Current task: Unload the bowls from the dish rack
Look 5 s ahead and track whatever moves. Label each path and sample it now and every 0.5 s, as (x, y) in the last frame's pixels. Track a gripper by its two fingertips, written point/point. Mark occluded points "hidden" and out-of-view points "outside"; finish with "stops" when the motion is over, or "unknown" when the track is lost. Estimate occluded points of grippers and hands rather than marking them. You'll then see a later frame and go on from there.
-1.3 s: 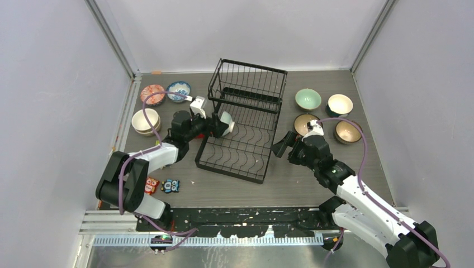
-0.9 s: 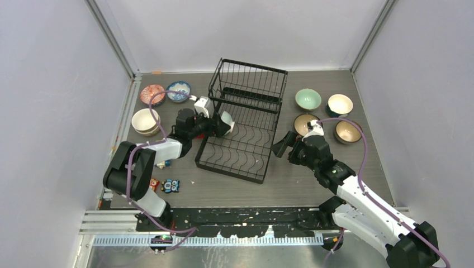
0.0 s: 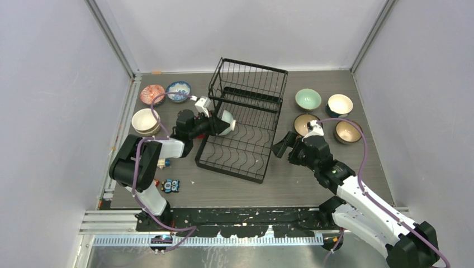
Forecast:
pale green bowl: (227, 123) (230, 124) (228, 121) (229, 120) (229, 122) (231, 137) (233, 155) (235, 170) (233, 170) (238, 167) (263, 151)
robot's left gripper: (227, 123)/(230, 124) (230, 124)/(231, 124) (231, 119)/(232, 119) (231, 118)/(232, 118) (231, 120)/(232, 120) (239, 139)/(240, 140) (238, 180)/(238, 182) (237, 185)/(237, 187) (237, 184)/(236, 186) (237, 180)/(236, 187) (230, 162)/(235, 189)
robot's right gripper: (272, 148)/(289, 153) (272, 149)/(289, 155) (272, 149)/(289, 155) (272, 149)/(290, 155) (272, 150)/(290, 155) (280, 138)/(300, 143) (270, 138)/(292, 137) (248, 165)/(266, 158) (243, 164)/(253, 160) (247, 164)/(248, 164) (272, 153)/(273, 152)

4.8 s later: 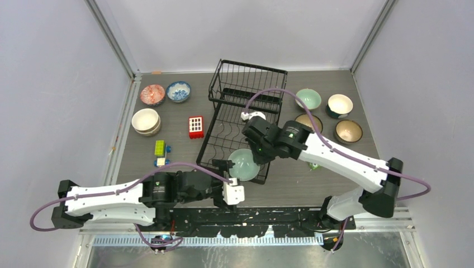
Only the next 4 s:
pale green bowl: (244, 164) (301, 125) (314, 96) (317, 88) (313, 89) (308, 94) (308, 97) stops
robot's left gripper: (235, 164)/(238, 192) (219, 160)/(230, 185) (212, 159)/(231, 177) (208, 162)/(229, 177) (208, 165)/(228, 178) (208, 166)/(228, 180) (208, 167)/(229, 180) (208, 169)/(229, 182) (206, 166)/(228, 176)
robot's right gripper: (257, 159)/(258, 159) (316, 129)/(317, 130) (327, 105)/(328, 106) (327, 96)/(328, 97) (322, 98)/(323, 99) (317, 103)/(318, 104) (312, 98)/(320, 105) (317, 94)/(328, 103) (319, 90)/(332, 101)

